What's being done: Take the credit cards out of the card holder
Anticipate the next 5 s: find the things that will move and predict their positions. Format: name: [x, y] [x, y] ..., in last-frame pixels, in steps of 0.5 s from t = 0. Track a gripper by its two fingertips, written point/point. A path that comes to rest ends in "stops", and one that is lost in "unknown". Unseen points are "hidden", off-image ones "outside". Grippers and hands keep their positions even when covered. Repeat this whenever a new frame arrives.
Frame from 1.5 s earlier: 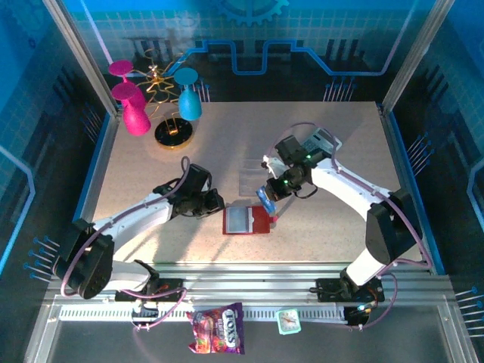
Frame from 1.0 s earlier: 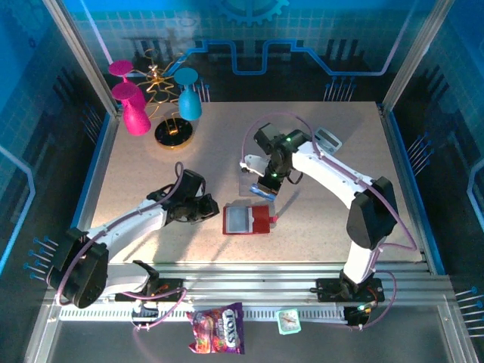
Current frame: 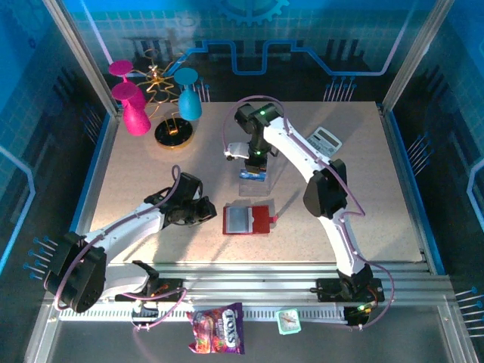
blue credit card: [253, 175] [253, 179] [253, 184] stops
robot's left gripper: [212, 215]/[214, 214] [212, 214]/[214, 213] [212, 214]/[214, 213] [212, 214]/[214, 213] [212, 213]/[214, 212] [213, 214]/[215, 213] [213, 214]/[215, 213] [215, 215]/[217, 214] [217, 214]/[218, 213] [220, 215]/[221, 215] [223, 218]/[224, 218]
robot's right gripper: [252, 173]/[252, 172] [253, 179]/[253, 179] [253, 182]/[253, 182] [253, 183]/[254, 180] [253, 179]/[253, 178] [253, 178]/[253, 177] [254, 177]/[254, 177] [254, 173]/[255, 171] [250, 180]/[252, 180] [242, 198]/[244, 199] [240, 208]/[242, 209]

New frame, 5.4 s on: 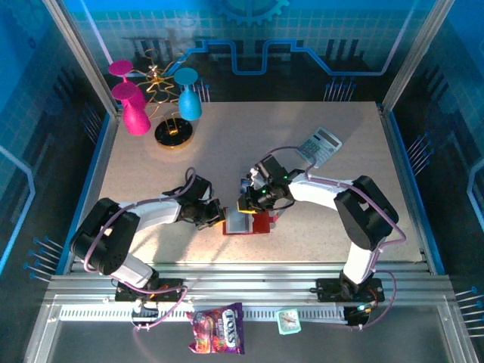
robot's left gripper: [223, 220]/[224, 220] [223, 221]/[223, 221] [223, 221]/[223, 221] [222, 221]/[222, 221] [221, 221]/[222, 221] [223, 216]/[224, 216] [226, 217]/[226, 217] [228, 215]/[231, 213] [228, 217]/[233, 214] stops
robot's right gripper: [239, 210]/[243, 211] [234, 215]/[240, 217] [235, 219]/[243, 221] [237, 219]/[245, 221] stops

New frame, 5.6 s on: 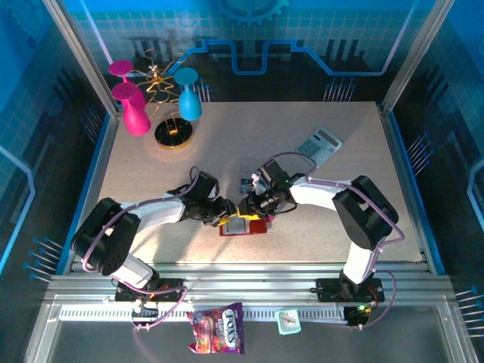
robot's left gripper: [228, 219]/[235, 214] [233, 212]/[240, 207] [244, 210]/[252, 205] [254, 214]/[262, 209] [255, 213]/[263, 208] [248, 213]/[256, 208] [233, 216]/[240, 210] [224, 220]/[230, 215] [226, 222]/[229, 220] stops
robot's right gripper: [239, 215]/[245, 217] [253, 207]/[259, 208] [265, 205]/[273, 207] [270, 206]/[277, 208] [271, 208]/[278, 210] [264, 209]/[271, 210] [248, 211]/[255, 212] [240, 214]/[247, 215] [239, 213]/[244, 214] stops

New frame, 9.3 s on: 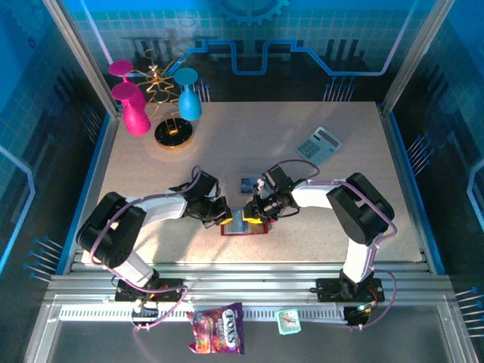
blue credit card: [240, 221] [240, 220] [244, 218] [251, 215] [251, 215] [251, 216] [251, 216] [251, 215] [252, 214] [254, 212] [260, 203]
robot's right gripper: [244, 219]/[248, 220] [245, 219]/[247, 220] [249, 215]/[250, 216] [257, 212]/[258, 212] [256, 213]/[258, 214] [253, 215]/[256, 216] [253, 215]/[256, 216] [253, 215]/[256, 216] [254, 215]/[255, 215] [257, 213]/[258, 213] [265, 204]/[266, 203]

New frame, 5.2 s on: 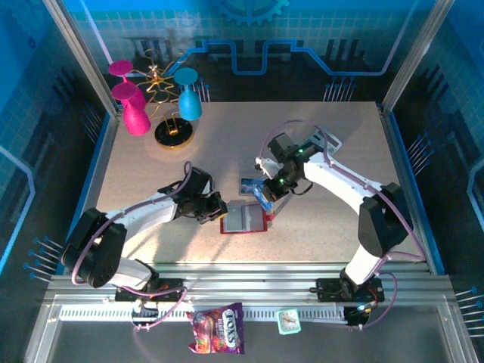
blue credit card: [263, 199] [262, 193] [259, 179] [257, 176] [256, 179] [255, 182] [254, 184] [254, 185] hidden [254, 185] [254, 185]
robot's left gripper: [226, 213]/[226, 213] [217, 213]/[217, 213] [210, 213]/[211, 212] [209, 212]/[210, 212] [208, 212]/[209, 211] [207, 213]/[209, 212] [209, 213]/[210, 212] [213, 214]/[214, 213] [220, 218]/[221, 217] stops
robot's right gripper: [267, 198]/[267, 198] [266, 192]/[266, 192] [262, 178]/[262, 177] [259, 172]/[259, 171] [258, 176]/[258, 176] [257, 181]/[257, 179] [259, 184]/[259, 181] [257, 189]/[258, 186] [248, 208]/[250, 205] [242, 208]/[246, 207] [239, 210]/[241, 210]

